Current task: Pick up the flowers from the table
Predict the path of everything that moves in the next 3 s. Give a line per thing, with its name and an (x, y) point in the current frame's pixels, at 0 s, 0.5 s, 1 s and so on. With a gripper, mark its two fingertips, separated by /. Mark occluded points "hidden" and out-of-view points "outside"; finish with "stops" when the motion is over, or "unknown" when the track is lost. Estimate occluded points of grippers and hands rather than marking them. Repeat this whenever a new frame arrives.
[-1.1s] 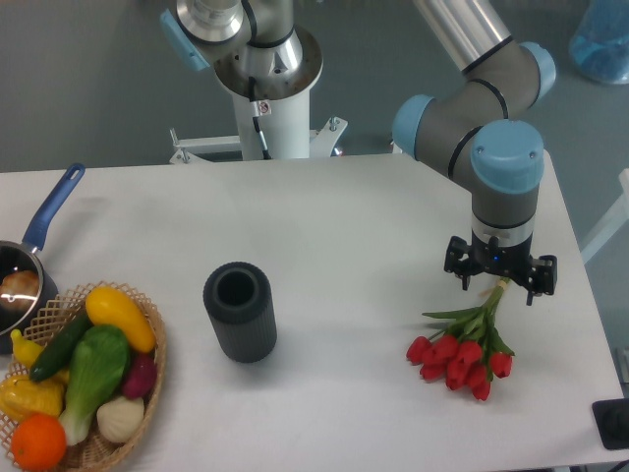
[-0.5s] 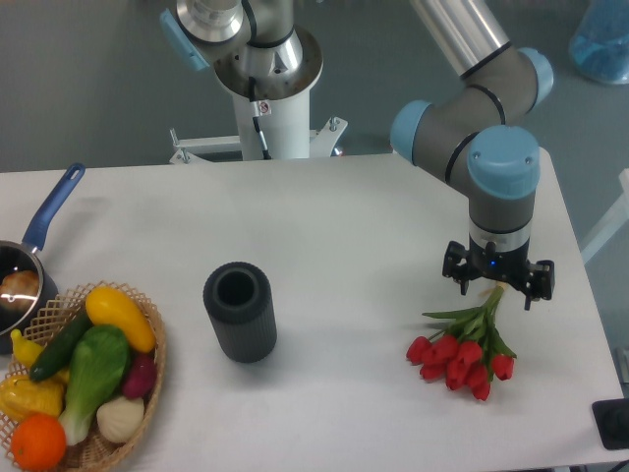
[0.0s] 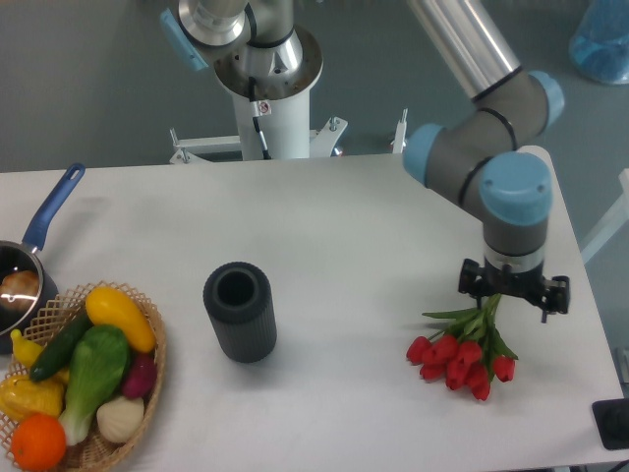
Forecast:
red tulip bouquet: (466, 345) (466, 345) (466, 345) (466, 346) (465, 349) (476, 344) (488, 334)
robot gripper: (479, 308)/(544, 323) (472, 314)/(534, 331) (464, 320)/(523, 339) (461, 326)/(510, 345) (469, 334)/(494, 342) (483, 326)/(498, 331) (494, 314)/(510, 318)

